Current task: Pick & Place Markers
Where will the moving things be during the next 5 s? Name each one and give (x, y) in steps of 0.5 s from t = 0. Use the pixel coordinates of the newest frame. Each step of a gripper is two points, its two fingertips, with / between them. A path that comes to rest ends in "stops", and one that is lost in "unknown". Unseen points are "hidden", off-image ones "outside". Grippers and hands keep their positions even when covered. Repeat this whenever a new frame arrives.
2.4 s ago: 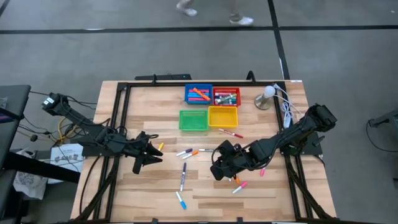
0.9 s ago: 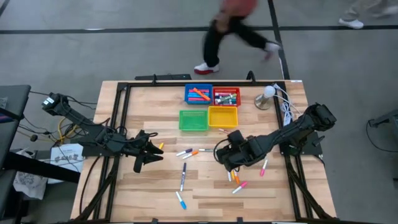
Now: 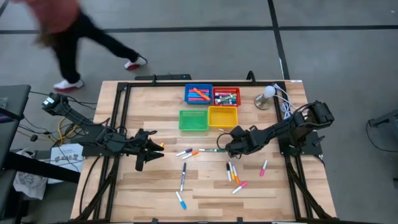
robot's right gripper: (235, 140)/(240, 136) (234, 142)/(237, 137) (235, 143)/(237, 137) (235, 143)/(236, 137) (234, 142)/(235, 138) (233, 140)/(235, 135) (233, 138)/(235, 131) (233, 136)/(236, 129) (234, 136)/(238, 129) (236, 136)/(241, 131) (236, 134)/(240, 127)

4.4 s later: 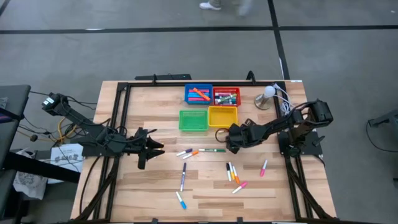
red marker: hidden hidden hidden hidden (231, 131) (229, 134) (228, 138) (227, 141) hidden hidden hidden
robot's right gripper: (234, 137)/(239, 131) (236, 135)/(240, 128) (236, 133)/(239, 126) (236, 135)/(238, 127) (235, 140)/(237, 133) (235, 148)/(236, 140) (234, 150)/(235, 146) (232, 148)/(233, 146) (230, 147)/(231, 146) (225, 145)/(226, 144) (223, 137)/(223, 136)

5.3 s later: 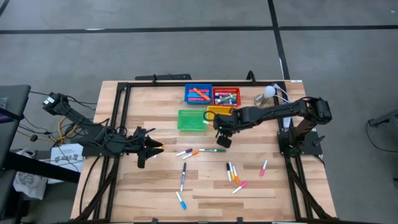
green marker: (212, 150) (212, 150) (212, 150) (212, 150) (212, 150) (212, 150) (213, 151) (219, 155) (223, 159) stops
robot's right gripper: (223, 130)/(223, 130) (228, 121)/(229, 119) (228, 121)/(229, 119) (218, 132)/(219, 130) (209, 152)/(209, 149) (211, 156)/(212, 154) (207, 150)/(207, 148) (210, 149)/(210, 147) (212, 151)/(213, 148) (214, 160)/(214, 157) (217, 165)/(217, 158)

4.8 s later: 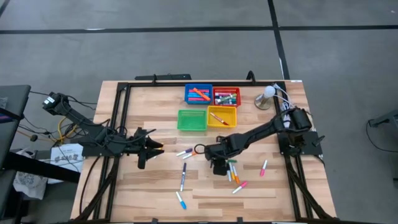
green marker: (223, 161) (224, 161) (224, 161) (223, 146) (222, 130) (221, 115) stops
robot's left gripper: (164, 146)/(164, 151) (164, 147)/(164, 152) (164, 147)/(164, 152) (164, 147)/(164, 152) (164, 147)/(164, 152) (164, 146)/(164, 151) (164, 146)/(164, 151) (164, 146)/(164, 151) (163, 152)/(163, 156) (162, 160)/(162, 164) (174, 163)/(175, 166)
robot's right gripper: (216, 163)/(216, 157) (216, 160)/(217, 157) (216, 157)/(216, 156) (212, 149)/(212, 147) (209, 122)/(209, 120) (213, 117)/(213, 115) (213, 116)/(213, 114) (213, 116)/(214, 114) (223, 137)/(225, 135) (228, 155)/(230, 154) (236, 148)/(238, 146)

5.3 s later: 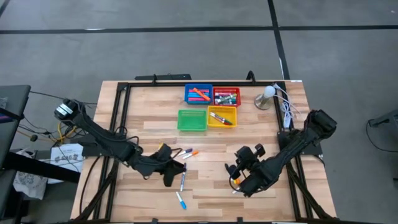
robot's left gripper: (185, 166)/(186, 169) (201, 171)/(202, 174) (188, 166)/(191, 168) (187, 168)/(190, 171) (185, 168)/(188, 170) (183, 164)/(186, 166) (185, 168)/(189, 170) (184, 170)/(188, 171) (187, 172)/(187, 173) (190, 172)/(190, 172) (198, 155)/(199, 156)
robot's right gripper: (235, 153)/(237, 152) (236, 160)/(236, 160) (236, 162)/(237, 162) (239, 163)/(239, 163) (238, 161)/(238, 161) (237, 162)/(238, 162) (237, 162)/(237, 162) (237, 162)/(238, 162) (237, 163)/(238, 162) (236, 165)/(236, 165) (223, 176)/(223, 176)

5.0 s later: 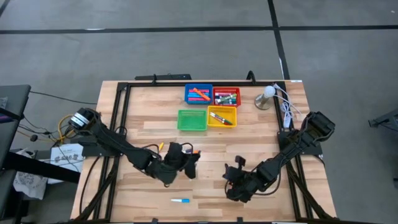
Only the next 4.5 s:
dark blue marker: hidden (197, 175) (196, 175) (195, 174) (195, 174) (195, 174) (196, 175) (197, 173) (200, 169) (203, 147)
robot's left gripper: (198, 155)/(199, 156) (204, 164)/(205, 165) (202, 166)/(202, 168) (202, 167)/(202, 169) (201, 166)/(201, 168) (201, 166)/(201, 168) (201, 169)/(201, 173) (200, 168)/(201, 175) (188, 163)/(187, 171) (177, 159)/(177, 167)
robot's right gripper: (223, 176)/(223, 176) (203, 176)/(203, 175) (196, 184)/(196, 179) (192, 180)/(191, 170) (191, 176)/(190, 170) (190, 174)/(190, 173) (191, 176)/(191, 174) (191, 176)/(191, 175) (192, 171)/(192, 170) (196, 150)/(196, 149)

